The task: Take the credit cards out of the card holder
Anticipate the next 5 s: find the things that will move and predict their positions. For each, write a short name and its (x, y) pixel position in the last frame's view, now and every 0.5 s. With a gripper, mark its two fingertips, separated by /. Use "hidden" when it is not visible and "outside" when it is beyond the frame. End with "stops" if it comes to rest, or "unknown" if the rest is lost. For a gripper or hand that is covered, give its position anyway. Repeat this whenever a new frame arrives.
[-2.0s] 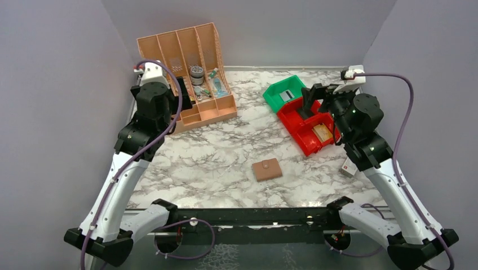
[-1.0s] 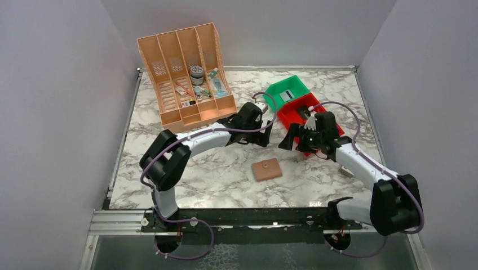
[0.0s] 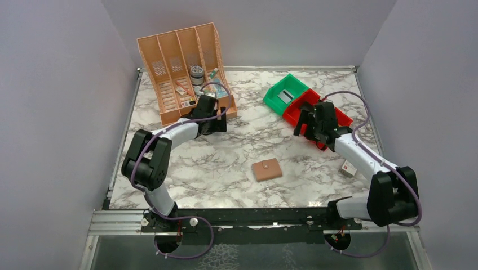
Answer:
green bin: (286, 93) (286, 93) (285, 93) (285, 93) (284, 93) (272, 103) (258, 120) (250, 127) stops
red double bin: (317, 119) (316, 120) (315, 120) (315, 120) (315, 117) (313, 119) (301, 123) (293, 125) stops
robot's left gripper: (205, 127)/(224, 126) (184, 123)/(203, 118) (177, 123)/(195, 116) (182, 119)/(200, 112) (185, 124)/(203, 118) (188, 129)/(206, 124) (195, 135)/(212, 131) (209, 144)/(226, 142) (221, 159)/(236, 158) (229, 171)/(243, 170) (228, 170)/(242, 168)
robot's right gripper: (296, 130)/(315, 136) (289, 111)/(305, 117) (284, 98)/(298, 103) (287, 100)/(296, 102) (288, 100)/(294, 101) (282, 109)/(286, 110) (270, 124)/(274, 124) (260, 132)/(266, 131) (268, 139)/(279, 138) (272, 165)/(282, 164) (258, 183)/(266, 182)

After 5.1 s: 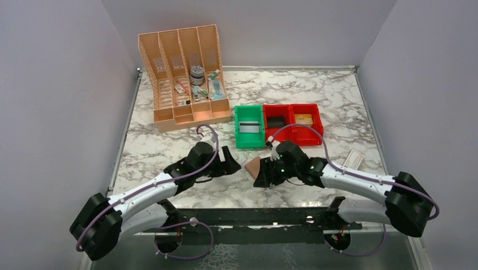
brown card holder: (258, 169) (259, 172) (259, 171) (258, 172) (256, 176) (256, 176) (255, 176) (250, 176) (244, 178) (249, 178) (249, 177)
robot's left gripper: (227, 169)/(241, 167) (226, 172)/(239, 169) (227, 173)/(240, 170) (236, 172)/(250, 170) (243, 171)/(251, 171) (243, 170)/(253, 170) (242, 168)/(257, 169) (240, 164)/(256, 164) (228, 164)/(244, 162) (239, 169)/(247, 169) (236, 171)/(246, 171)
robot's right gripper: (255, 183)/(262, 181) (257, 167)/(263, 165) (258, 166)/(262, 164) (259, 166)/(259, 166) (263, 171)/(263, 171) (272, 172)/(275, 172) (269, 172)/(269, 172) (262, 170)/(262, 170) (261, 167)/(261, 167) (275, 175)/(275, 175) (275, 173)/(275, 173)

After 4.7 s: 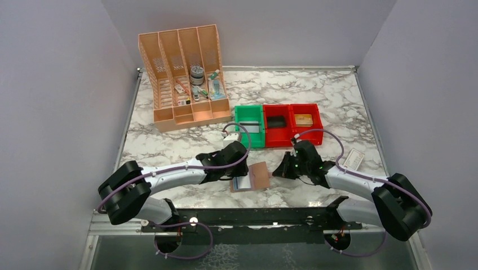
robot's left gripper: (240, 170)/(248, 170) (235, 173)/(246, 172) (237, 178)/(245, 178) (236, 178)/(250, 178) (237, 178)/(250, 178) (241, 178)/(252, 177) (241, 178)/(252, 177) (236, 174)/(247, 173) (211, 173)/(225, 169) (210, 171)/(223, 167) (222, 170)/(234, 167)
robot's right gripper: (275, 173)/(275, 173) (275, 173)/(275, 173) (275, 173)/(275, 173) (275, 173)/(275, 173) (274, 172)/(274, 172) (273, 171)/(273, 171) (273, 167)/(280, 168) (261, 166)/(265, 166) (241, 177)/(254, 172) (239, 179)/(253, 173) (250, 173)/(256, 173)

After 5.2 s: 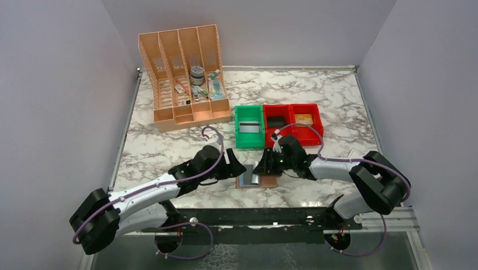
robot's left gripper: (234, 171)/(246, 169) (250, 177)/(261, 177) (263, 178)/(269, 178) (272, 179)/(276, 179) (270, 183)/(275, 184) (254, 170)/(262, 171) (248, 173)/(254, 174) stops
robot's right gripper: (254, 172)/(259, 172) (256, 172)/(260, 173) (257, 166)/(266, 169) (274, 157)/(282, 160) (265, 169)/(267, 169) (261, 172)/(264, 172) (259, 174)/(262, 174) (259, 174)/(259, 174) (261, 173)/(261, 173) (265, 173)/(265, 173) (270, 173)/(270, 173)

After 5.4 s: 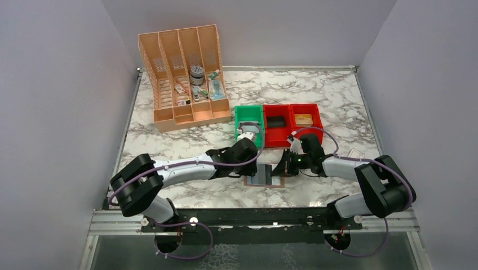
black credit card: (265, 175) (265, 175) (265, 174) (267, 173) (269, 173) (273, 166) (286, 134) (282, 124) (276, 121) stops
robot's left gripper: (249, 169)/(257, 171) (258, 173)/(260, 174) (259, 174)/(260, 174) (259, 173)/(260, 173) (262, 173)/(262, 173) (260, 174)/(260, 174) (253, 174)/(258, 175) (227, 165)/(245, 166) (217, 164)/(236, 163) stops
robot's right gripper: (272, 174)/(272, 174) (272, 174)/(272, 174) (269, 170)/(271, 171) (271, 171)/(271, 171) (270, 172)/(271, 173) (275, 165)/(275, 165) (288, 132)/(288, 132) (282, 123)/(282, 123) (279, 120)/(279, 120) (277, 118)/(277, 118) (277, 116)/(277, 116)

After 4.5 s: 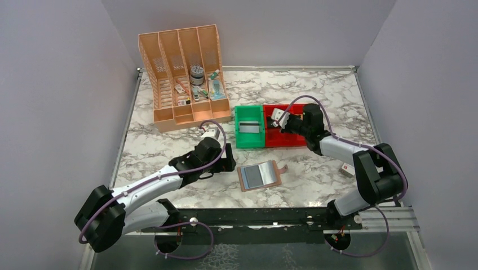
robot's left gripper: (216, 164)/(235, 163) (215, 162)/(234, 160) (213, 167)/(232, 163) (215, 167)/(233, 164) (219, 168)/(237, 166) (222, 169)/(239, 166) (219, 167)/(237, 163) (225, 166)/(241, 164) (229, 168)/(244, 167) (232, 167)/(245, 166) (240, 169)/(251, 169)
robot's right gripper: (277, 118)/(277, 118) (277, 115)/(277, 115) (275, 115)/(275, 115) (274, 122)/(275, 118) (273, 118)/(275, 112) (265, 139)/(273, 138) (255, 165)/(262, 163) (256, 170)/(263, 169) (254, 170)/(263, 169) (256, 168)/(258, 168) (259, 167)/(259, 167)

